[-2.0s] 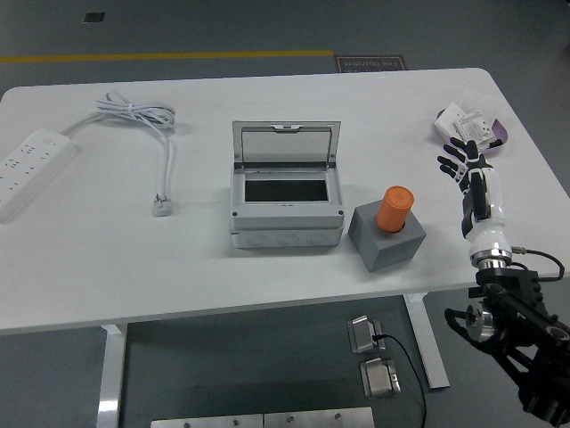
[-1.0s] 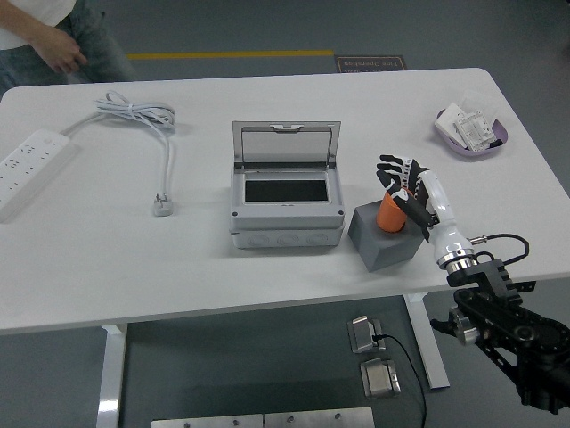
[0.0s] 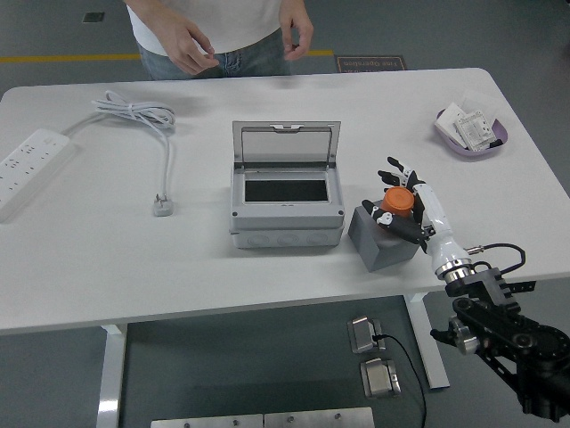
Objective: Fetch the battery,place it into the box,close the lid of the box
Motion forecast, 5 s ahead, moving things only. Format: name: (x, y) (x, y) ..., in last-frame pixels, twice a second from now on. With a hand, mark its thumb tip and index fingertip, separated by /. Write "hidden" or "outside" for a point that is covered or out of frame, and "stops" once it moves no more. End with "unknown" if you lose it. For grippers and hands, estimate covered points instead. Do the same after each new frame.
orange cylindrical battery: (395, 210) (394, 213) (395, 212) (392, 212) (391, 210) (390, 205) (387, 196) (373, 175) (321, 158) (293, 165) (291, 175)
black and white robot hand: (363, 202)/(388, 159) (367, 199)/(381, 169) (379, 204)/(376, 179) (376, 203)/(373, 183) (374, 200)/(370, 179) (372, 192)/(368, 173) (367, 183)/(362, 166) (349, 167)/(344, 148) (296, 166)/(288, 144) (273, 178)/(262, 149) (271, 187)/(261, 159)
human hand on the left: (213, 53)/(216, 63) (249, 114)/(230, 139) (252, 126)/(232, 164) (262, 144)/(248, 159) (265, 155)/(252, 159) stops
human hand on the right: (288, 52)/(289, 59) (318, 126)/(340, 157) (317, 137)/(338, 166) (294, 146)/(308, 158) (291, 155)/(303, 160) stops

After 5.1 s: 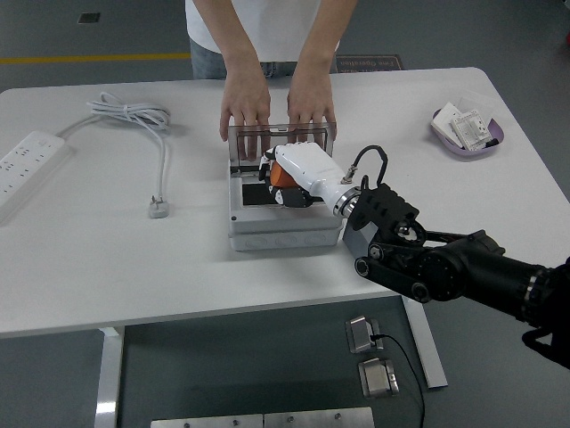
orange cylindrical battery: (292, 177) (292, 180) (291, 182) (292, 190) (303, 191) (304, 192) (297, 192) (284, 192) (292, 198) (289, 197) (285, 197)
black and white robot hand: (272, 188)/(262, 161) (270, 192)/(261, 164) (265, 194)/(254, 163) (244, 198)/(246, 152) (224, 182)/(228, 121) (244, 182)/(248, 119) (260, 173)/(266, 113) (261, 144)/(271, 82) (257, 125)/(268, 72) (272, 133)/(286, 87) (269, 156)/(281, 110)
human hand on the right: (291, 157)/(304, 160) (291, 157)/(304, 160) (291, 157)/(304, 160) (291, 157)/(304, 160) (292, 156)/(305, 160) (360, 152)/(378, 167) (322, 169)/(320, 204) (324, 164)/(332, 188) (304, 125)/(312, 132) (297, 157)/(308, 160) (296, 149)/(306, 154)

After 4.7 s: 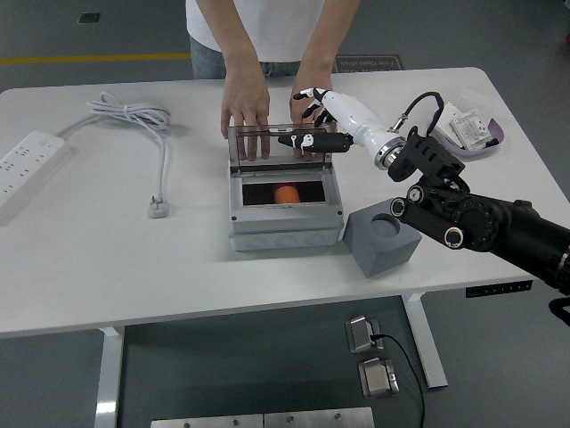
transparent hinged box lid: (281, 145) (282, 157) (284, 186) stops
black and white robot hand: (279, 139)/(293, 97) (263, 167)/(273, 119) (262, 202)/(268, 155) (279, 190)/(288, 142) (328, 169)/(341, 125) (442, 104)/(424, 74) (535, 55)/(502, 26) (568, 37)/(535, 1) (568, 29)/(525, 0) (568, 27)/(535, 0) (568, 25)/(549, 0)
human hand on the left: (265, 158)/(252, 160) (266, 144)/(253, 148) (253, 100)/(240, 111) (71, 8)/(69, 17) outside outside outside outside outside outside outside
human hand on the right: (297, 157)/(308, 160) (295, 144)/(305, 150) (292, 144)/(304, 148) (195, 92)/(206, 97) outside outside outside outside outside outside outside

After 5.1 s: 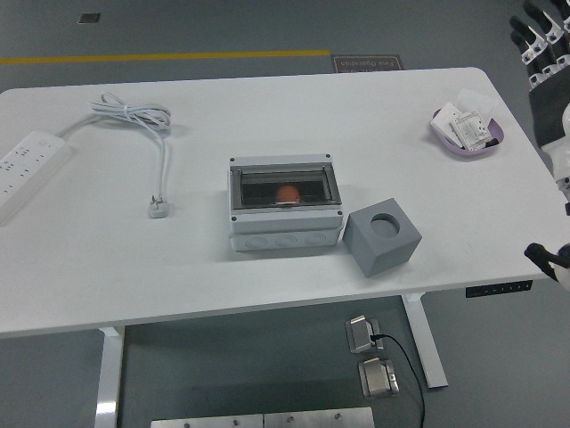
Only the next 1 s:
black and white robot hand: (568, 24)/(552, 0) (568, 23)/(565, 0) (568, 26)/(567, 0)

